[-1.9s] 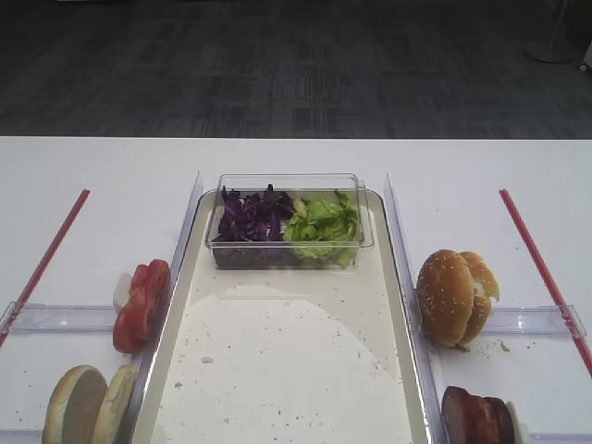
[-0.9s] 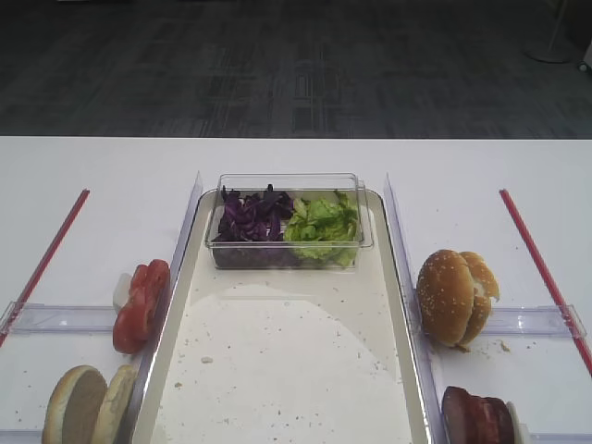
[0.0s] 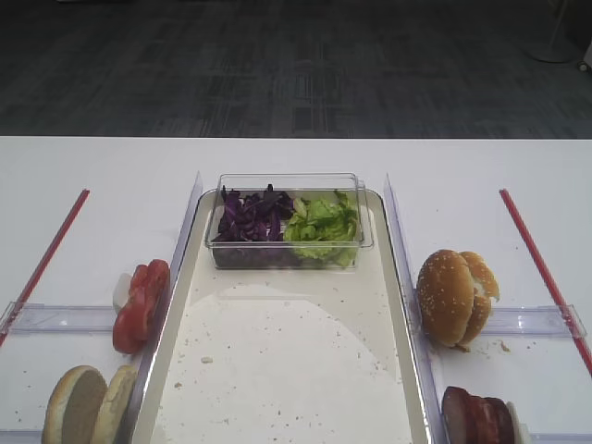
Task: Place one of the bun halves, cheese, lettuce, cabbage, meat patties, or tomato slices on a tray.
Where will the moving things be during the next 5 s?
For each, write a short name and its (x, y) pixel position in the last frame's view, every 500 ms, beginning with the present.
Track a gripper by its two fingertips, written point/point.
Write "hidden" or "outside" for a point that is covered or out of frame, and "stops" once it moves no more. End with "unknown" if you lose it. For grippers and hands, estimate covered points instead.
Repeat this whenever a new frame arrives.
robot's left gripper: outside outside outside outside outside/(39, 406) outside (41, 442)/outside (77, 427)/(132, 438) (92, 411)/(143, 423) (92, 405)/(143, 417) (100, 405)/(145, 416)

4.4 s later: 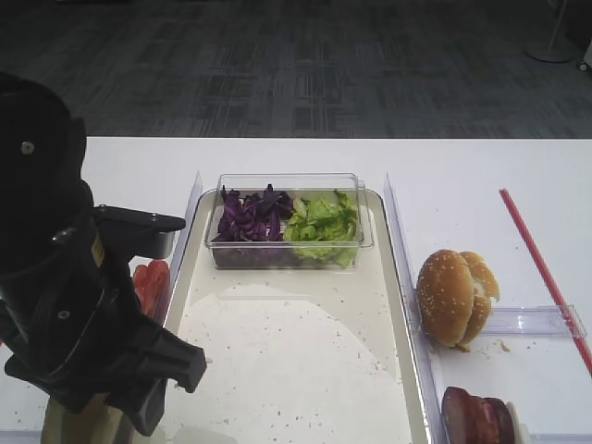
plain pale bun half: (113, 411) (113, 411) (114, 411) (115, 412) (110, 412) (106, 413) (120, 392) (142, 361) (205, 331) (258, 312) (272, 321)
robot's left gripper: (89, 408)/(140, 420) (101, 405)/(147, 417) (104, 403)/(144, 413) (106, 412)/(140, 421) (108, 411)/(120, 414) (107, 412)/(112, 413) (120, 376)/(125, 377) (142, 336)/(147, 338) (207, 337)/(211, 338) (257, 290)/(260, 290) (265, 309)/(267, 308)

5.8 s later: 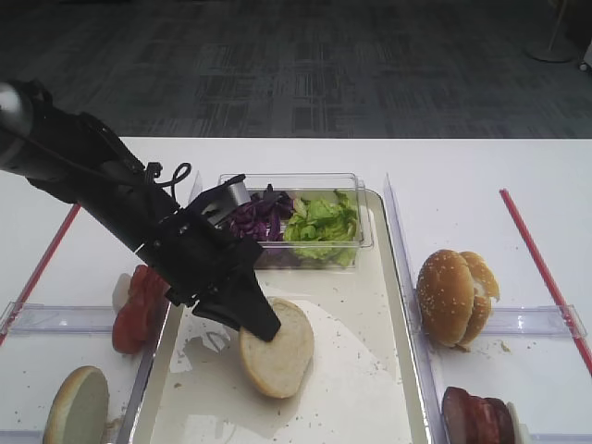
plain pale bun half: (277, 348) (278, 348) (279, 348) (282, 352) (289, 362) stops
robot's left gripper: (271, 335)/(273, 334) (271, 338)/(274, 337) (272, 334)/(275, 333) (262, 331)/(278, 327) (247, 327)/(274, 325) (252, 318)/(279, 314) (240, 270)/(273, 264) (194, 227)/(231, 227) (135, 217)/(174, 226) (121, 211)/(159, 223) (53, 200)/(93, 209)

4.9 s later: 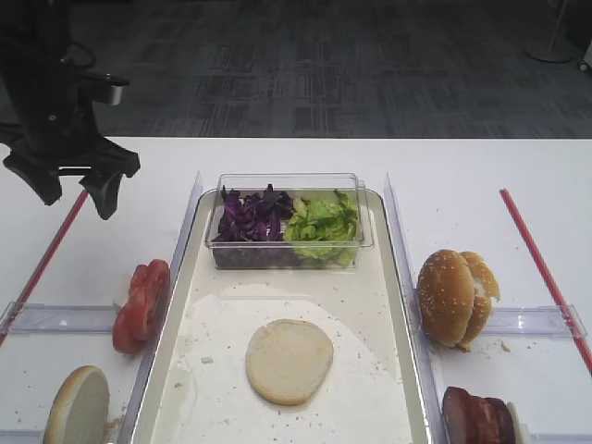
robot's left gripper: (63, 201)/(103, 210) (27, 199)/(69, 206) (23, 194)/(65, 200) outside/(14, 207) outside outside outside outside stops

